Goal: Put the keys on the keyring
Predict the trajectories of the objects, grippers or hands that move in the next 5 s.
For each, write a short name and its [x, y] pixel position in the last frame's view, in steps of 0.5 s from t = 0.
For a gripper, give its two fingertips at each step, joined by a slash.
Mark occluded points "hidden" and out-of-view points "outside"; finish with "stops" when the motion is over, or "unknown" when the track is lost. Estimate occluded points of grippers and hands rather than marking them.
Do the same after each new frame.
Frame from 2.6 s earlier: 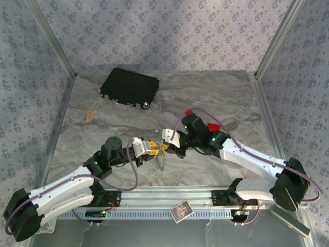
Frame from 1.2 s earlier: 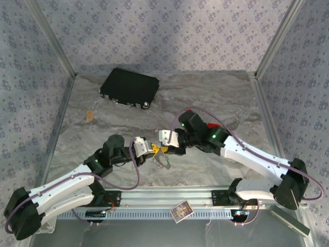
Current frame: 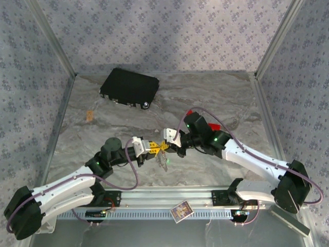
robot's right gripper: [161, 147]/[161, 147] [163, 146]/[162, 146] [161, 147]/[161, 147] [163, 147]/[163, 142] [164, 147]/[164, 147] [163, 147]/[163, 147] [163, 149]/[163, 144] [162, 148]/[162, 147] [162, 148]/[162, 145] [168, 151]/[168, 144] [162, 153]/[162, 146]

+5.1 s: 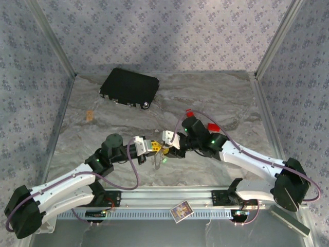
large metal keyring plate: [158, 157] [161, 158] [163, 157] [164, 151] [149, 149] [132, 153] [143, 153] [148, 154] [154, 154] stops
key with green tag: [164, 160] [166, 161] [168, 161] hidden hidden [144, 155] [160, 152] hidden hidden hidden hidden
robot's left gripper: [161, 146]/[161, 147] [161, 147]/[161, 147] [160, 147]/[160, 147] [154, 136]/[158, 146] [114, 119]/[127, 125] [88, 121]/[103, 122] [94, 124]/[108, 123] [96, 123]/[115, 123] [96, 123]/[115, 123] [93, 123]/[112, 121] [94, 122]/[111, 121]
robot's right gripper: [162, 152]/[163, 146] [164, 147]/[164, 147] [164, 144]/[165, 143] [169, 140]/[169, 140] [146, 137]/[146, 137] [136, 139]/[136, 138] [168, 143]/[168, 142] [181, 145]/[181, 140] [205, 119]/[212, 114] [221, 122]/[228, 121] [222, 119]/[231, 118]

